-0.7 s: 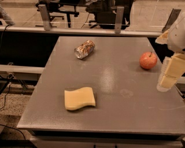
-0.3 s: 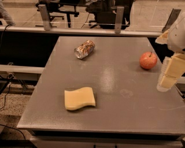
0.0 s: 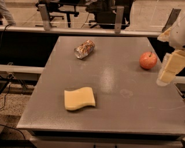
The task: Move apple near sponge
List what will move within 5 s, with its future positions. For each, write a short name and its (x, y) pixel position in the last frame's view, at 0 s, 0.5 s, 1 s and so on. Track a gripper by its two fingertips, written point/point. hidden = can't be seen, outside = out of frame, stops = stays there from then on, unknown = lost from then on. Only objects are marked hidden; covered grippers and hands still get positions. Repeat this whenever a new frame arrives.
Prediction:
red apple: (148, 60) (148, 60) (148, 60) (148, 60) (148, 60) (148, 60) (148, 60) (147, 60) (145, 60) (136, 61) (126, 66)
robot gripper with yellow fingers: (160, 84)/(158, 38) (160, 74)/(162, 36) (159, 71)/(163, 38) (157, 71)/(163, 41) (155, 71)/(162, 45) (152, 73)/(159, 48) (148, 72)/(154, 50) (144, 70)/(149, 53) (140, 67)/(143, 54) (132, 70)/(134, 56) (123, 76)/(124, 60)

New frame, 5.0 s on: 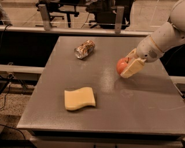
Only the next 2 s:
red apple: (126, 66) (121, 72) (115, 77) (113, 80) (111, 82)
robot gripper with yellow fingers: (123, 76)/(124, 60) (119, 82)/(119, 65) (114, 88)/(113, 70) (112, 91)/(110, 72) (110, 92)/(107, 73)

